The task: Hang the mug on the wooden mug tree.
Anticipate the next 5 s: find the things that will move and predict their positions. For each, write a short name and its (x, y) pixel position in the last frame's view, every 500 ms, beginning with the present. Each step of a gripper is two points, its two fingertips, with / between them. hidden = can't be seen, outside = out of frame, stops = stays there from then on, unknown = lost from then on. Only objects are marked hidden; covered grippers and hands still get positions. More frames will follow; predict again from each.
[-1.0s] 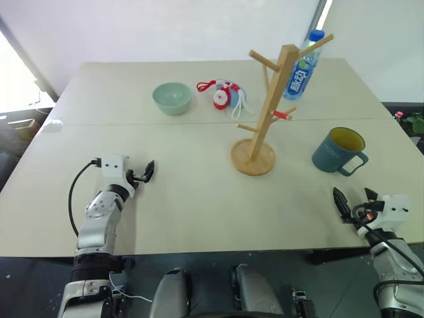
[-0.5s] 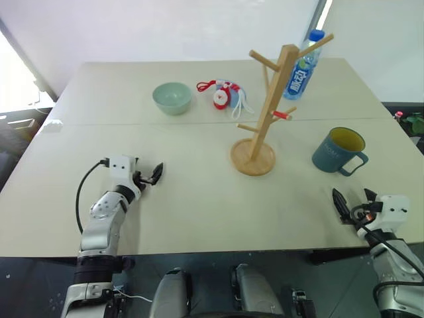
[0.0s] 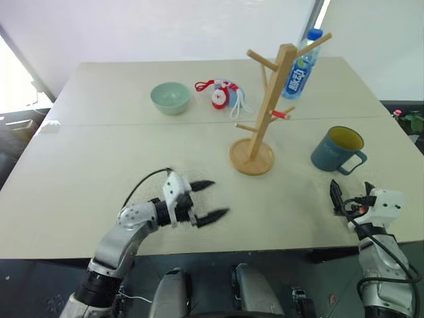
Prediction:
teal mug with yellow interior: (339, 150) (339, 150) (339, 153) (338, 155) (304, 167) (273, 152) (266, 144) (271, 139) (268, 134) (268, 138) (271, 139)
left gripper: (230, 209)/(215, 182) (242, 217)/(231, 185) (243, 215)/(231, 184) (244, 214)/(231, 182) (235, 209)/(222, 180) (223, 194)/(209, 167) (220, 184)/(205, 158) (220, 178)/(204, 153) (222, 162)/(206, 135) (223, 158)/(206, 132) (221, 154)/(203, 129)
right gripper: (333, 179)/(365, 182) (341, 168)/(346, 171) (345, 169)/(348, 169) (348, 169)/(352, 168) (324, 160)/(327, 159) (297, 135)/(300, 132) (290, 127)/(294, 124) (297, 123)/(300, 120) (292, 120)/(295, 117) (297, 125)/(310, 115) (308, 131)/(334, 111)

